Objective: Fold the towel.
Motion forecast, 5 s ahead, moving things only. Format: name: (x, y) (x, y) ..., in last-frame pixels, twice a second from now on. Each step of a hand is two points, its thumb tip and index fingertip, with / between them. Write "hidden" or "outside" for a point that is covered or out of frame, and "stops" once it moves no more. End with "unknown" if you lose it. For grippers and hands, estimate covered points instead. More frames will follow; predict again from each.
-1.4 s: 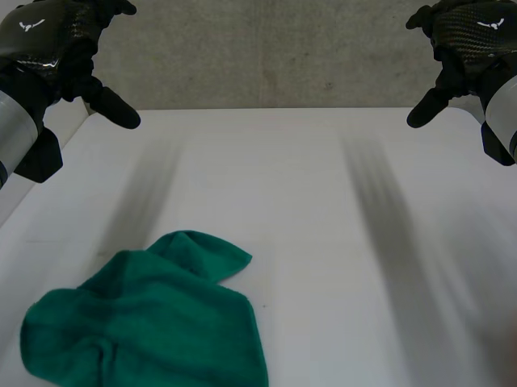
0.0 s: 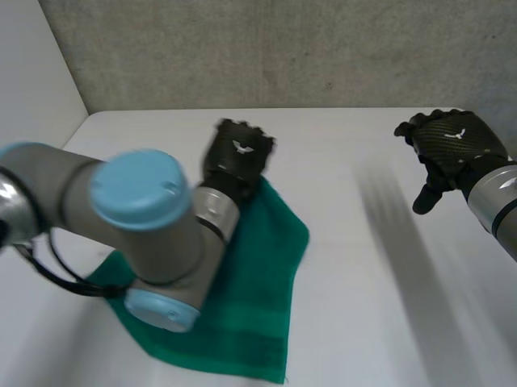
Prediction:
green towel: (214, 286) (220, 282) (226, 277) (239, 262) (261, 232) (283, 202) (281, 193) (279, 185) (286, 130) (295, 63) (293, 133)
left robot hand: (260, 176)/(272, 145) (216, 200)/(226, 172) (172, 224)/(179, 200) (150, 208)/(156, 184) (161, 131)/(168, 105) (172, 55)/(179, 26) (167, 45)/(174, 17) (163, 34)/(169, 8) outside outside outside
right robot hand: (418, 210)/(397, 133) (377, 217)/(355, 159) (336, 224)/(313, 185) (321, 228)/(297, 194) (347, 229)/(321, 180) (372, 229)/(345, 165) (381, 206)/(364, 164) (389, 184)/(383, 162) outside outside outside

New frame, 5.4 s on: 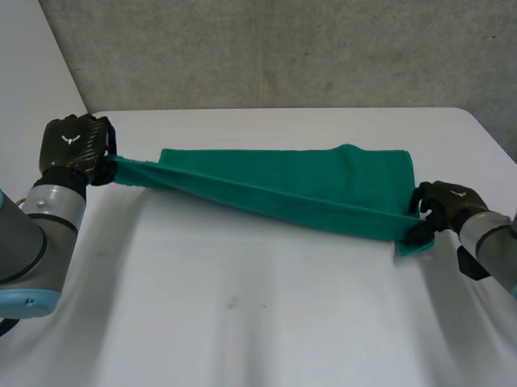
green towel: (292, 189) (279, 167) (285, 152) (288, 124) (281, 151) (288, 231) (289, 210) (291, 214) (291, 214) (288, 220) (286, 226)
left robot hand: (111, 173)/(113, 155) (68, 160)/(71, 141) (91, 125)/(90, 106) (111, 104)/(110, 86) (101, 180)/(108, 159) (113, 244)/(128, 219) (155, 182)/(159, 161) (153, 188)/(166, 120) (158, 217)/(168, 148) (156, 221)/(166, 149) (153, 224)/(164, 151)
right robot hand: (409, 239)/(412, 211) (481, 149)/(476, 126) (478, 100)/(471, 78) (454, 97)/(447, 77) (443, 181)/(430, 165) (448, 227)/(430, 210) (408, 178)/(397, 160) (428, 185)/(415, 126) (443, 244)/(432, 215) (347, 237)/(334, 213) (250, 230)/(236, 212)

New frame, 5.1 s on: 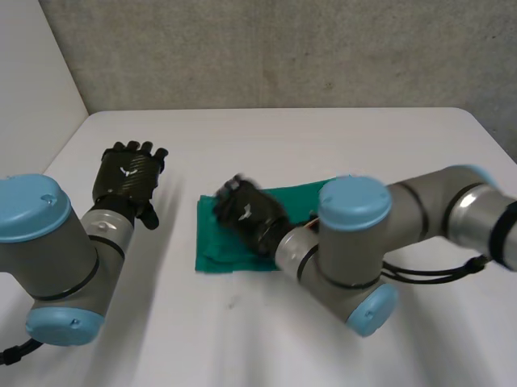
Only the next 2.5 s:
green towel: (285, 227) (285, 227) (285, 227) (292, 227) (263, 234) (263, 234)
left robot hand: (153, 225)/(163, 152) (161, 227)/(171, 154) (158, 234)/(170, 160) (158, 232)/(169, 158) (167, 210)/(177, 133) (246, 262)/(239, 198)
right robot hand: (230, 228)/(217, 211) (383, 253)/(366, 227) (365, 256)/(346, 218) (373, 207)/(356, 179) (238, 226)/(224, 198) (300, 255)/(274, 199)

